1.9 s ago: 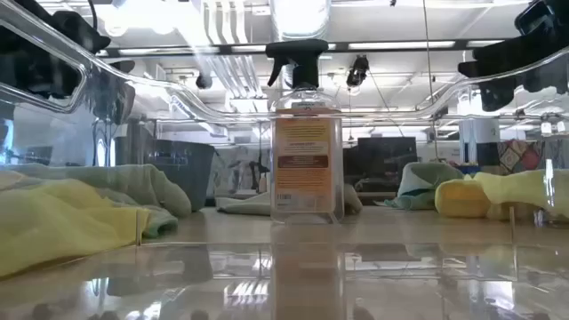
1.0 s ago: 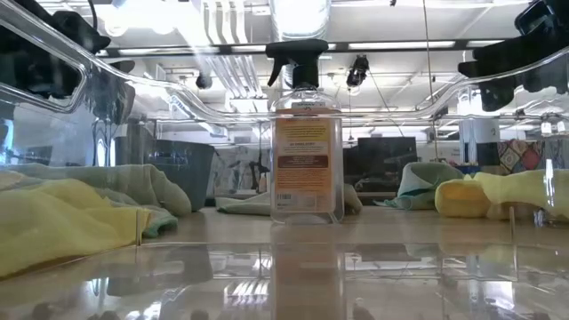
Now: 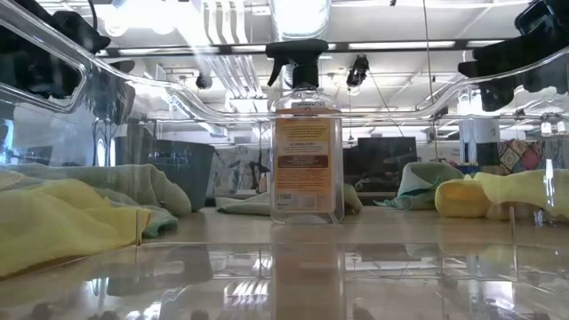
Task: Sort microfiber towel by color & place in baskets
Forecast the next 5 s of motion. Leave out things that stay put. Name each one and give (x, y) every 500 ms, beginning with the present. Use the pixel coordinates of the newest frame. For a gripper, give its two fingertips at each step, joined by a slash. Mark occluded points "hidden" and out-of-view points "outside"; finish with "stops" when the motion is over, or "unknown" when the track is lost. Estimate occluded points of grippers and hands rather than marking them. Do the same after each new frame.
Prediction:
left gripper: (110, 41)/(134, 64) (110, 41)/(134, 64) (110, 41)/(135, 64) (123, 45)/(143, 67) (129, 21)/(147, 44) outside outside outside outside outside outside
right gripper: (458, 68)/(473, 53) (458, 68)/(473, 53) (458, 70)/(471, 52) (458, 70)/(471, 51) (454, 72)/(464, 51) (455, 45)/(471, 68) (458, 10)/(491, 71) (470, 6)/(516, 32) (488, 14)/(528, 22) (496, 32)/(521, 60) (523, 95)/(551, 103)

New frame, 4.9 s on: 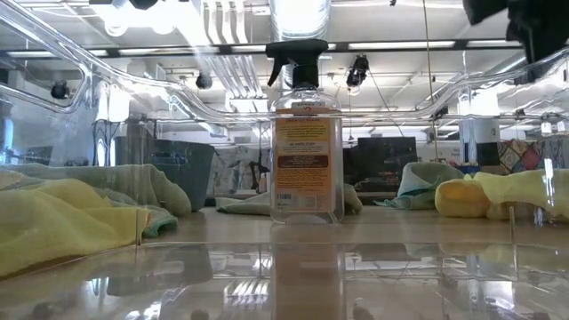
yellow microfiber towel: (514, 195) (514, 195) (514, 195) (514, 195) (514, 195) (514, 195) (513, 195) (512, 196) (509, 196) (499, 190) (456, 164)
right gripper: (517, 84)/(548, 92) (544, 140)/(565, 146) (546, 157)/(566, 160) (548, 172)/(567, 172) (548, 177)/(567, 177) (546, 181)/(567, 181) (545, 187)/(567, 189) (545, 198)/(567, 203) (548, 203)/(567, 206) (534, 192)/(548, 194) (448, 124)/(459, 126)

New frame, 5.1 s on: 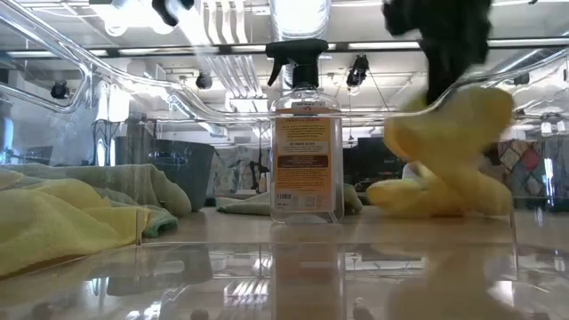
yellow microfiber towel: (447, 158) (411, 120) (375, 81) (373, 79) (420, 130) (467, 182) (373, 204) stops

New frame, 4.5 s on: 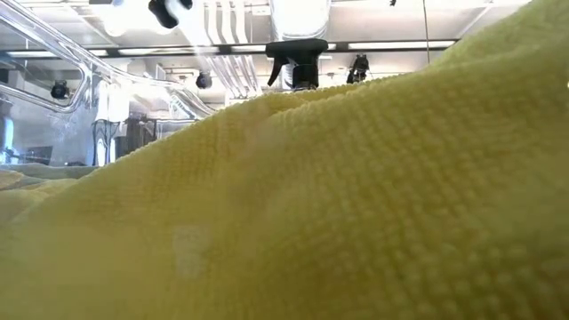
yellow microfiber towel: (373, 204) (373, 204) (373, 204) (373, 204) (373, 204) (373, 204) (378, 208) (390, 219) (400, 227) stops
yellow microfiber towel: hidden hidden hidden hidden hidden hidden (387, 43) (310, 74) (244, 100) (218, 116) (218, 116)

